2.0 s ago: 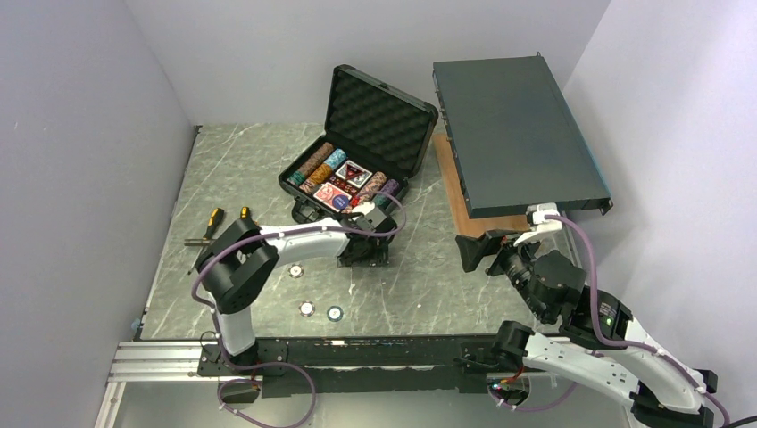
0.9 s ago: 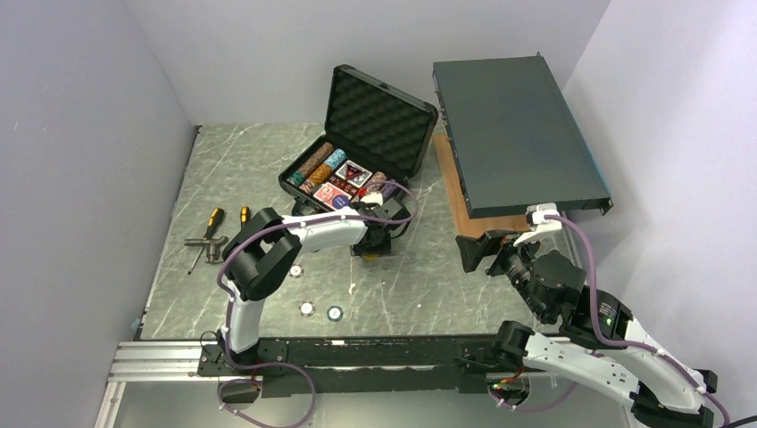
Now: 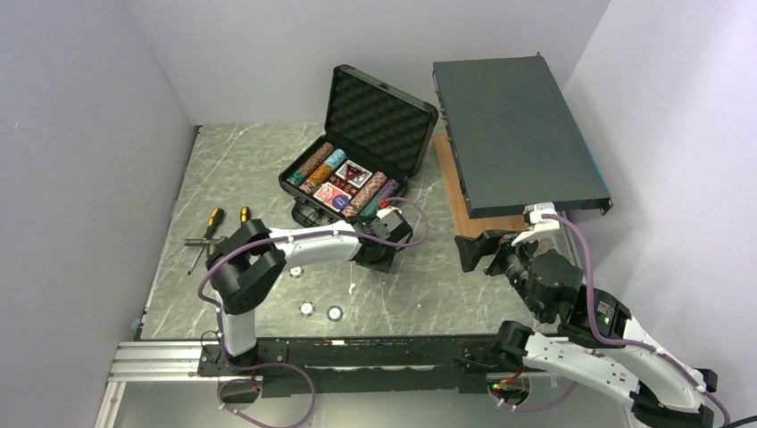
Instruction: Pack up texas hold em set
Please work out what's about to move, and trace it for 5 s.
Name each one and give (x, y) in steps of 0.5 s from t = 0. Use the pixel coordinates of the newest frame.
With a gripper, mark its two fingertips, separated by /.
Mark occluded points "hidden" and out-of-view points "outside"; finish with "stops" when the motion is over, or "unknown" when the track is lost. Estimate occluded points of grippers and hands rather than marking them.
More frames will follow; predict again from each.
yellow blind button: hidden (384, 248) (384, 248) (384, 248) (384, 248) (384, 248) (384, 249) (386, 255) (365, 232) (341, 203) (338, 199)
robot's left gripper: (370, 263)/(383, 267) (364, 242)/(395, 238) (365, 248)/(390, 237) (369, 249)/(390, 239) (372, 250)/(389, 241) (373, 250)/(389, 242) (375, 249)/(388, 243) (376, 255)/(389, 251) (371, 235)/(385, 235) (327, 196)/(341, 195) (331, 197)/(345, 196)

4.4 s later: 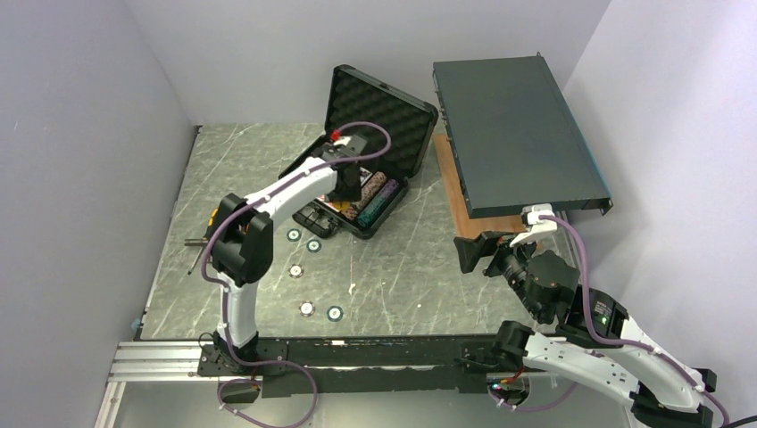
brown and white poker chip: (296, 271) (296, 271) (296, 271) (296, 271) (296, 271) (296, 271) (300, 268) (309, 261) (319, 254) (330, 249) (336, 251)
robot's left gripper: (335, 201)/(349, 200) (330, 196)/(344, 195) (325, 199)/(351, 196) (285, 226)/(314, 220) (287, 270)/(308, 265) (287, 270)/(307, 265) (290, 270)/(304, 267) (293, 273)/(305, 271) (311, 261)/(322, 257) (327, 250)/(334, 243) (334, 248)/(339, 241)
robot's right gripper: (456, 237)/(493, 231) (455, 237)/(491, 231) (453, 236)/(490, 230) (440, 237)/(477, 229) (413, 247)/(447, 233) (408, 246)/(442, 233) (402, 249)/(435, 234) (384, 258)/(415, 240) (366, 252)/(393, 240) (339, 255)/(360, 245) (338, 255)/(351, 248)

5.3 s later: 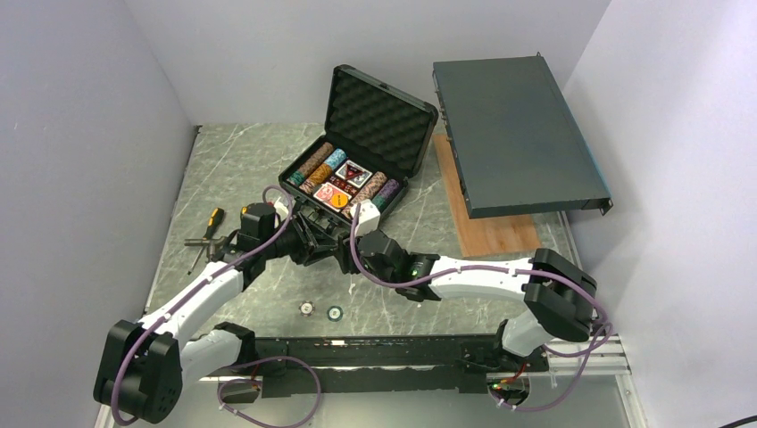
robot's left gripper: (334, 250)/(339, 243) (329, 252)/(338, 241) (269, 244)/(294, 229) (277, 270)/(303, 259) (282, 276)/(307, 265) (284, 276)/(309, 265) (287, 275)/(311, 264) (287, 275)/(312, 264) (288, 275)/(312, 264) (289, 275)/(313, 264) (289, 282)/(315, 269)
robot's right gripper: (334, 252)/(346, 246) (337, 249)/(337, 249) (342, 215)/(342, 215) (335, 213)/(335, 212) (337, 212)/(337, 212) (339, 214)/(340, 213) (341, 213)/(341, 213) (341, 213)/(341, 212) (348, 208)/(348, 208) (358, 201)/(358, 201) (346, 206)/(346, 205)

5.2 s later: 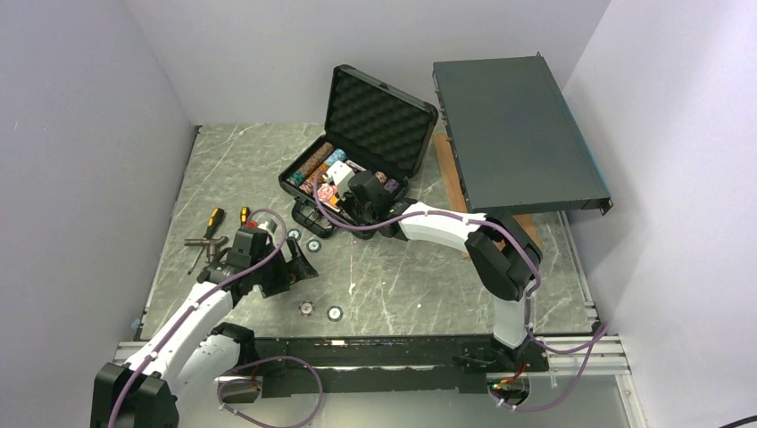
robot's left gripper: (290, 286)/(316, 273) (294, 295)/(319, 283) (295, 298)/(321, 288) (294, 304)/(319, 296) (296, 312)/(319, 305) (291, 312)/(312, 306) (294, 312)/(312, 307) (292, 310)/(313, 303) (293, 311)/(313, 305) (297, 311)/(314, 306) (307, 302)/(313, 300)
robot's right gripper: (349, 207)/(349, 207) (345, 211)/(346, 211) (342, 217)/(350, 207) (347, 202)/(364, 189) (371, 239)/(388, 228) (371, 245)/(387, 233) (370, 248)/(387, 235) (370, 251)/(387, 238) (371, 253)/(387, 240) stops

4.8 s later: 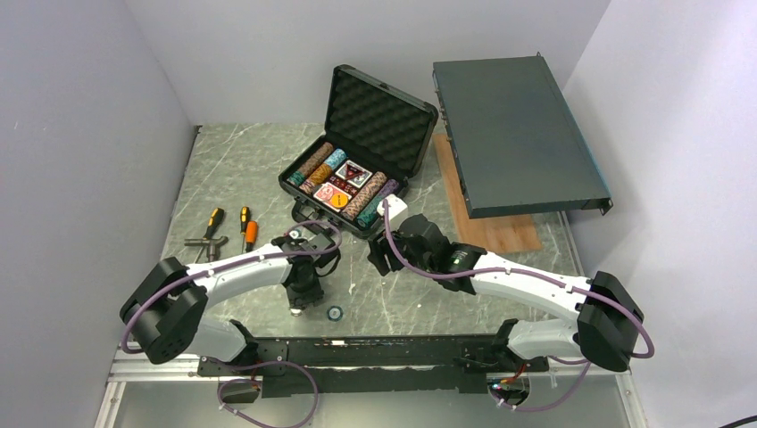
brown and white poker chip: (296, 309) (288, 307) (287, 307) (287, 307) (287, 307) (287, 307) (287, 307) (291, 305) (317, 276) (341, 261) (343, 261)
robot's left gripper: (302, 306)/(312, 304) (299, 297)/(317, 292) (276, 311)/(298, 299) (280, 313)/(295, 304) (277, 310)/(293, 301) (275, 310)/(293, 299) (279, 309)/(293, 301) (282, 308)/(293, 301) (314, 275)/(323, 268) (338, 263)/(345, 255) (340, 264)/(347, 255)
robot's right gripper: (368, 256)/(385, 243) (367, 262)/(384, 249) (366, 262)/(382, 249) (366, 264)/(382, 250) (366, 264)/(382, 250) (364, 266)/(380, 252) (364, 267)/(380, 253) (363, 268)/(379, 254) (355, 271)/(374, 258) (344, 271)/(358, 263) (341, 267)/(350, 263)

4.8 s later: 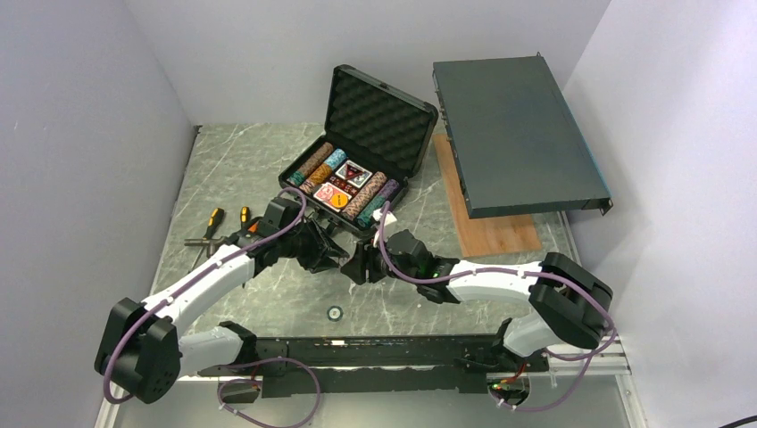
brown and white poker chip: (343, 261) (344, 261) (347, 262) (349, 267) (348, 269) (349, 259) (298, 203) (295, 188) (295, 186) (296, 185) hidden
robot's left gripper: (339, 263)/(347, 255) (340, 264)/(347, 256) (335, 266)/(345, 256) (333, 259)/(345, 262) (345, 267)/(346, 271) (345, 261)/(345, 261) (300, 202)/(300, 202) (295, 186)/(295, 186) (297, 189)/(297, 189) (298, 187)/(298, 187) (300, 184)/(300, 184)
robot's right gripper: (341, 269)/(353, 262) (342, 265)/(347, 263) (343, 265)/(343, 265) (352, 264)/(353, 264) (351, 270)/(351, 269) (348, 267)/(352, 255) (378, 230)/(404, 219) stops

